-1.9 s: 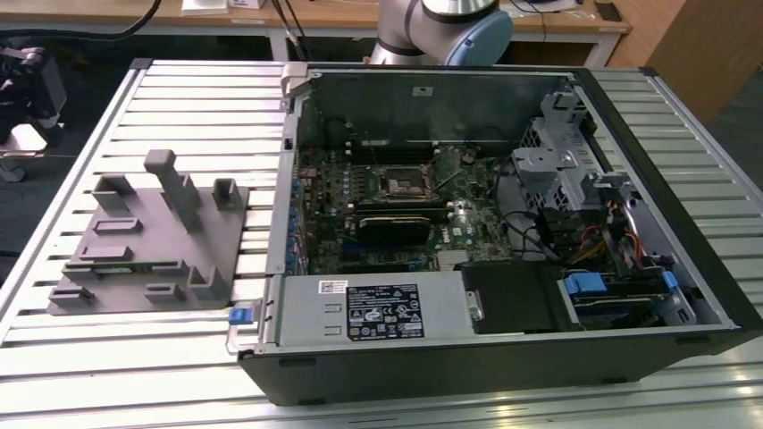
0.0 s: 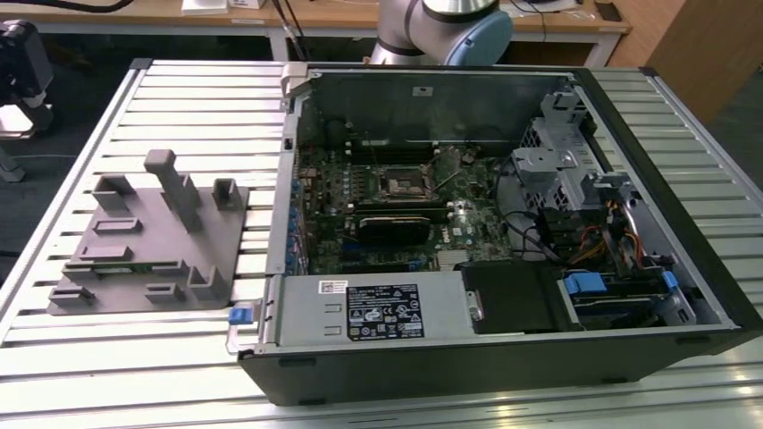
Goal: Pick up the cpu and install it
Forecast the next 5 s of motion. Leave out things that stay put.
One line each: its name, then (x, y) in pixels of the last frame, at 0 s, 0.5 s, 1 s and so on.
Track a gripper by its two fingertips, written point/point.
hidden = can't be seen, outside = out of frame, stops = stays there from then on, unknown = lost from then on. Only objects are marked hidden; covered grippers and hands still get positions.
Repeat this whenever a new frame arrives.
silver square CPU: (6, 122) (3, 117) (1, 112) (0, 110) (1, 108) (7, 107) (13, 106) (20, 105) (28, 105) (36, 105) (44, 105)
gripper: (52, 134)/(6, 135) (49, 130)/(2, 130) (46, 125)/outside (44, 122)/outside (47, 122)/outside (54, 121)/(7, 122) (56, 119)/(9, 119) (64, 118)/(16, 119) (73, 118)/(25, 118) (80, 118)/(33, 118) (87, 118)/(40, 118)

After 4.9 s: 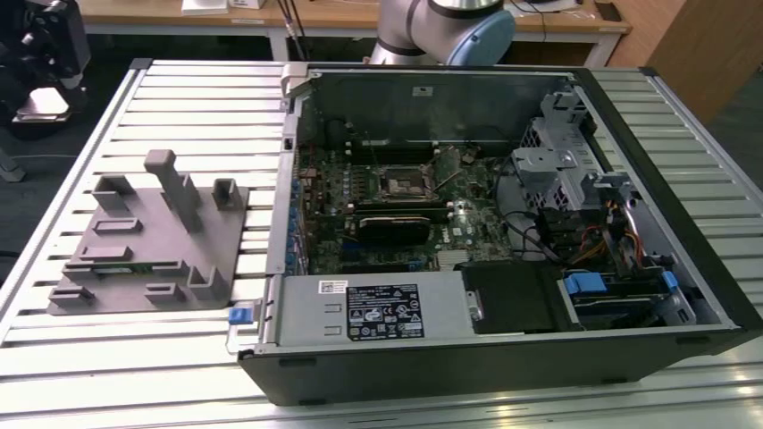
silver square CPU: (43, 105) (50, 105) (57, 105) (64, 105) (71, 105) (80, 105) (88, 105) (97, 105) (106, 105) (115, 104) (125, 104)
gripper: (86, 118)/(39, 118) (92, 118)/(45, 118) (98, 118)/(51, 118) (104, 118)/(58, 118) (111, 117)/(65, 118) (119, 117)/(73, 118) (127, 117)/(81, 118) (135, 117)/(89, 118) (144, 117)/(98, 117) (152, 117)/(106, 117) (160, 117)/(115, 117)

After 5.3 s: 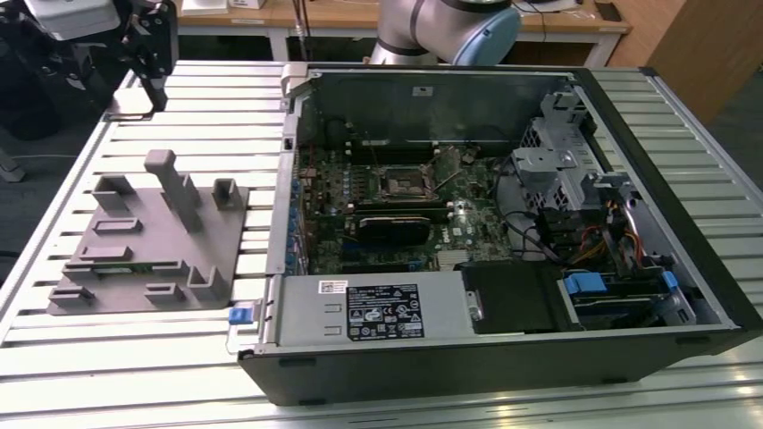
silver square CPU: (130, 104) (139, 104) (148, 104) (155, 104) (162, 104) (169, 104) (176, 104) (183, 104) (190, 104) (197, 104) (203, 104)
gripper: (165, 117)/(120, 117) (174, 117)/(128, 117) (181, 117)/(136, 117) (188, 116)/(143, 117) (194, 116)/(149, 117) (202, 116)/(157, 117) (209, 116)/(164, 117) (215, 116)/(171, 117) (222, 116)/(177, 116) (228, 116)/(184, 116) (234, 116)/(190, 116)

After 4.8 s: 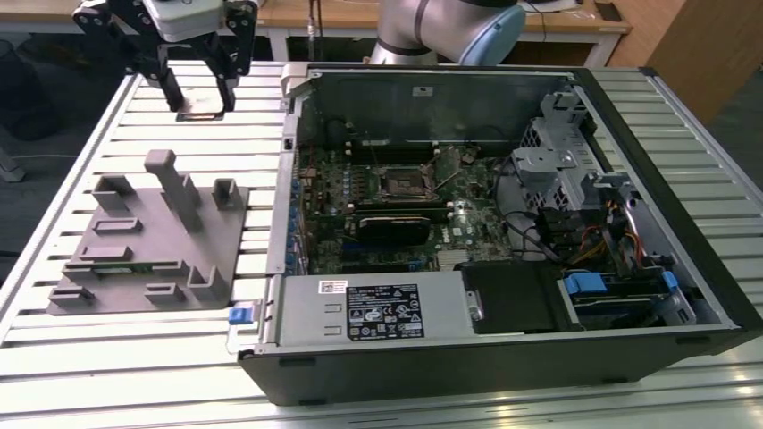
silver square CPU: (200, 104) (206, 104) (213, 104) (219, 104) (225, 104) (231, 104) (237, 104) (242, 104) (247, 104) (252, 104) (256, 104)
gripper: (232, 116)/(187, 116) (238, 116)/(194, 116) (243, 116)/(199, 116) (249, 116)/(205, 116) (255, 116)/(211, 116) (262, 116)/(218, 116) (267, 116)/(223, 116) (271, 115)/(228, 116) (276, 115)/(232, 116) (280, 115)/(236, 116) (284, 115)/(241, 116)

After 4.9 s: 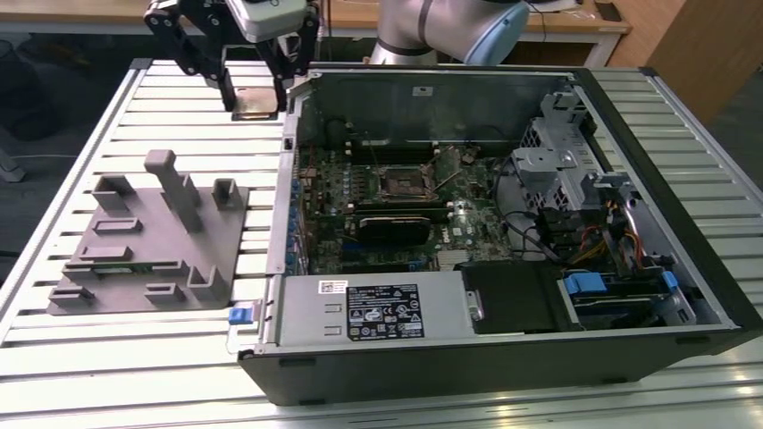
silver square CPU: (255, 104) (261, 104) (267, 104) (272, 104) (276, 104) (282, 104) (286, 104) (289, 104) (293, 104) stops
gripper: (283, 115)/(240, 116) (289, 115)/(245, 116) (294, 115)/(252, 116) (299, 115)/(256, 116) (304, 115)/(261, 115) (308, 115)/(265, 115) (312, 115)/(269, 115) (315, 115)/(273, 115) (318, 115)/(276, 115) stops

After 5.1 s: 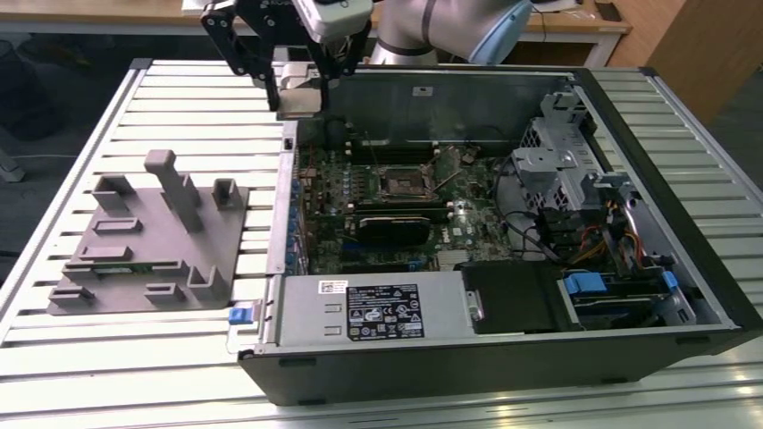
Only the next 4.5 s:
silver square CPU: (299, 104) (303, 104) (308, 104) (315, 104) (322, 104) (329, 104) (336, 104) (349, 101) (362, 98) (375, 96)
gripper: (324, 115)/(282, 115) (327, 115)/(285, 115) (332, 115)/(290, 115) (338, 115)/(296, 115) (344, 115)/(302, 115) (351, 115)/(309, 115) (360, 115)/(318, 115) (373, 113)/(332, 113) (386, 108)/(346, 108) (396, 105)/(356, 106)

